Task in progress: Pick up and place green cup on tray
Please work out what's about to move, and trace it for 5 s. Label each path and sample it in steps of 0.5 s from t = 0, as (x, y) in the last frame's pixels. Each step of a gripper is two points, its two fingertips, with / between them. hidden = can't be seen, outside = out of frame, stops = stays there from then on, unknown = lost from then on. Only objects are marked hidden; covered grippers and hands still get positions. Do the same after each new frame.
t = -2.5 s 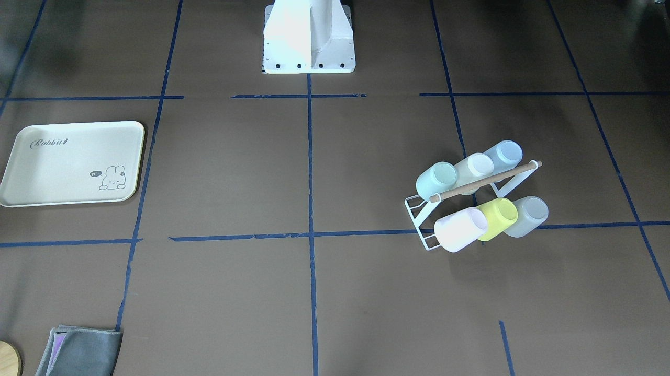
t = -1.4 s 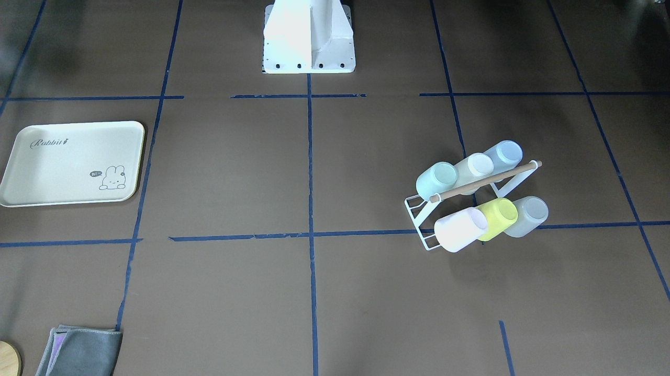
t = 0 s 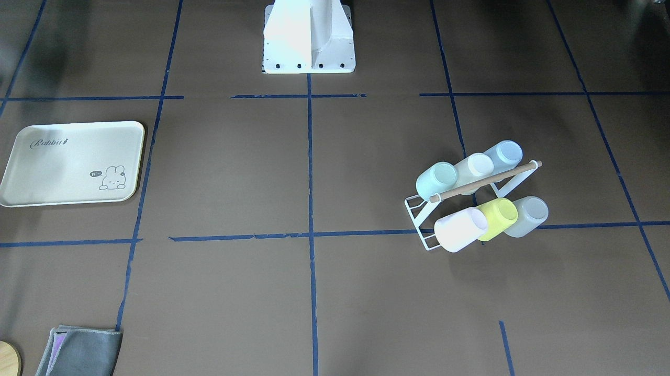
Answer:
white rabbit tray: (72, 163) (72, 163) (72, 163) (72, 163) (74, 164) (81, 166) (99, 169) (156, 171) (217, 174) (290, 174) (315, 175)
robot's right gripper: outside (15, 157)/outside (24, 161)/outside (27, 163)/outside (25, 166)/(8, 167) (20, 168)/(16, 168) (31, 170)/(29, 171) (82, 176)/(81, 176) (170, 177)/(168, 178) (236, 175)/(235, 176) (259, 171)/(257, 171)

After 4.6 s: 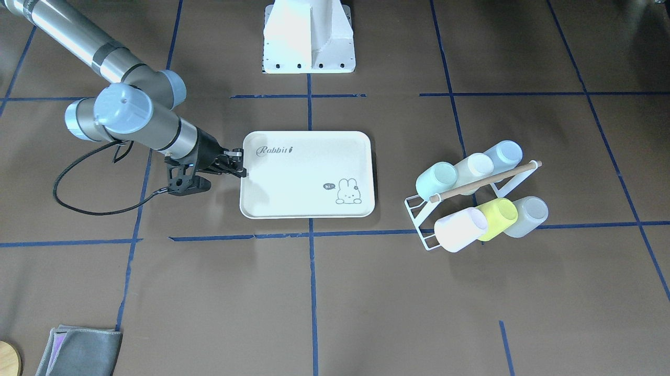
robot's left gripper: outside outside outside/(664, 152) (623, 156)/(581, 142) (532, 146)/(493, 123) (485, 151)/(448, 130) (464, 139)/(431, 122) (440, 137)/(423, 122) (427, 149)/(427, 131) (407, 161)/(414, 138) (411, 170)/(420, 144)
robot's right gripper: (245, 174)/(244, 175) (261, 171)/(258, 171) (270, 164)/(250, 168) (241, 170)/(211, 174) (233, 173)/(203, 177) stops

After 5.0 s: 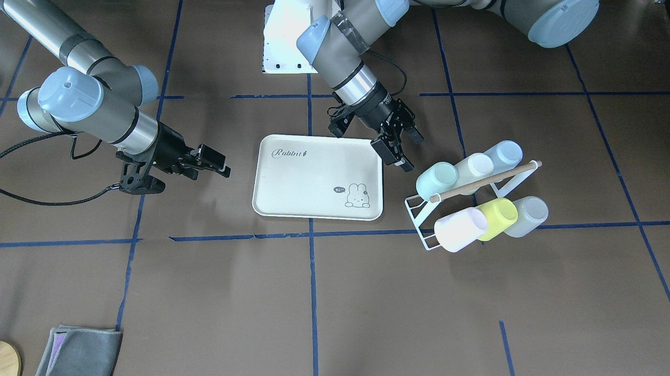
robot's left gripper: (412, 170)/(421, 144) (412, 175)/(428, 146) (414, 182)/(432, 153) (416, 191)/(434, 161) (421, 195)/(439, 165) (423, 194)/(441, 164) (423, 197)/(442, 167) (429, 198)/(448, 169) (429, 199)/(449, 169) stops

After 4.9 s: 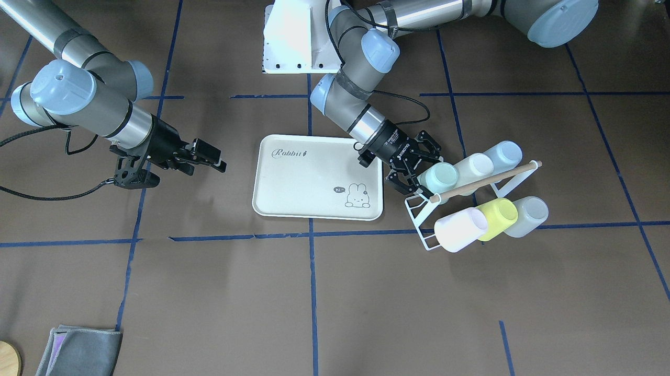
mint green cup: (438, 180) (439, 169) (440, 159) (421, 159) (393, 165) (364, 170) (347, 173) (332, 174) (325, 173) (318, 172) (314, 171)
robot's left gripper: (434, 197)/(449, 175) (435, 192)/(451, 169) (437, 176)/(454, 154) (424, 160)/(439, 141) (390, 166)/(392, 156) (367, 177)/(356, 169) (349, 193)/(330, 182) (339, 188)/(317, 175) (336, 184)/(312, 173) (329, 183)/(306, 172) (323, 180)/(301, 168)

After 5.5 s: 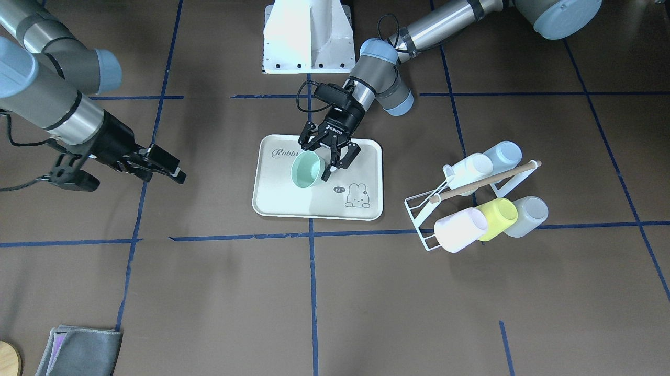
robot's left gripper: (320, 180)/(299, 168) (318, 179)/(297, 167) (318, 180)/(297, 168) (320, 181)/(298, 169) (323, 181)/(299, 168) (325, 182)/(300, 168) (326, 181)/(299, 167) (325, 174)/(295, 157) (332, 181)/(299, 162) (375, 225)/(336, 207) (483, 244)/(435, 224)
robot's right gripper: (185, 180)/(155, 179) (156, 174)/(121, 171) (154, 173)/(118, 170) (155, 172)/(119, 169) (155, 169)/(119, 167) (155, 169)/(119, 167) (155, 169)/(119, 167) (156, 169)/(120, 166) (155, 169)/(119, 167) (148, 172)/(112, 169) (137, 177)/(102, 173)

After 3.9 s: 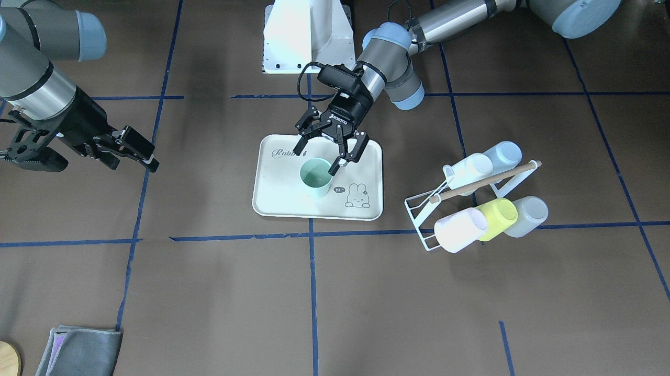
robot's left gripper: (328, 175)/(296, 156) (362, 215)/(325, 197) (452, 242)/(406, 222) (606, 232)/(553, 219) outside/(642, 194) outside outside outside outside outside outside
robot's right gripper: (156, 169)/(120, 166) (150, 171)/(114, 168) (142, 176)/(106, 172) (107, 183)/(69, 180) (45, 181)/(3, 179) outside outside outside outside stops

